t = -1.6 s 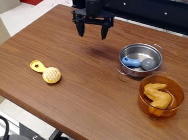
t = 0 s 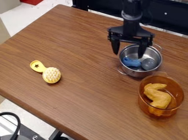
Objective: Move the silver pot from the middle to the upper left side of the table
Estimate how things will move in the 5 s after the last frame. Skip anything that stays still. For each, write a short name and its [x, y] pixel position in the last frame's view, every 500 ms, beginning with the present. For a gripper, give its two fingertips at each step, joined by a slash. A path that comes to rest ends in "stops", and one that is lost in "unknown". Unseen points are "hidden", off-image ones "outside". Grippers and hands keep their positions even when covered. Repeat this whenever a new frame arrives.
silver pot: [140, 60] [141, 60] [141, 61] [141, 61] [140, 59] [139, 55] [137, 50] [116, 42] [100, 33] [87, 27] [85, 32]
gray spoon with blue handle: [140, 63] [140, 63] [140, 63] [140, 63] [139, 61] [137, 56] [134, 50] [114, 42] [97, 33] [85, 27] [84, 32]
black robot gripper: [116, 54]/[140, 58] [117, 54]/[140, 58] [113, 49]/[135, 52] [113, 54]/[134, 57] [117, 58]/[130, 58] [117, 58]/[126, 57] [117, 58]/[122, 56] [98, 51]/[102, 49] [83, 43]/[87, 41] [71, 38]/[76, 36] [70, 43]/[74, 41]

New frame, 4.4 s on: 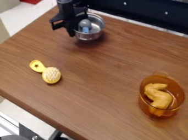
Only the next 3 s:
silver pot: [88, 26] [86, 31] [83, 35] stops
gray spoon with blue handle: [85, 26] [84, 31] [82, 36] stops
black robot gripper: [72, 37]/[76, 34] [70, 42]/[75, 40] [67, 47]/[72, 45] [60, 47]/[76, 42] [61, 40]/[81, 34] [74, 37]/[96, 33] [95, 39]/[119, 36]

